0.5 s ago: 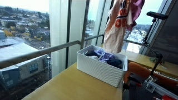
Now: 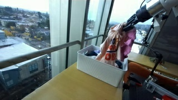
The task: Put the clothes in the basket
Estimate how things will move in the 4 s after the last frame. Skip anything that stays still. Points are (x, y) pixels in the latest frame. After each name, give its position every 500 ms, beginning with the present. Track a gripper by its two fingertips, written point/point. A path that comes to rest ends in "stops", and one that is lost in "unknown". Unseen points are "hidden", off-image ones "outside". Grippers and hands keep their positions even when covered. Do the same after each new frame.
peach printed T-shirt: (112, 47) (110, 50) (107, 52) (105, 55) (104, 58) stops
pink garment: (127, 42) (122, 47) (118, 53) (114, 58) (114, 61) stops
gripper: (122, 28)/(121, 29) (117, 41)/(116, 42) (112, 40)/(111, 41) (106, 45)/(106, 47) (103, 52)/(103, 54) (105, 51)/(103, 56) (109, 44)/(106, 52) (112, 41)/(109, 49) (112, 40)/(109, 48)

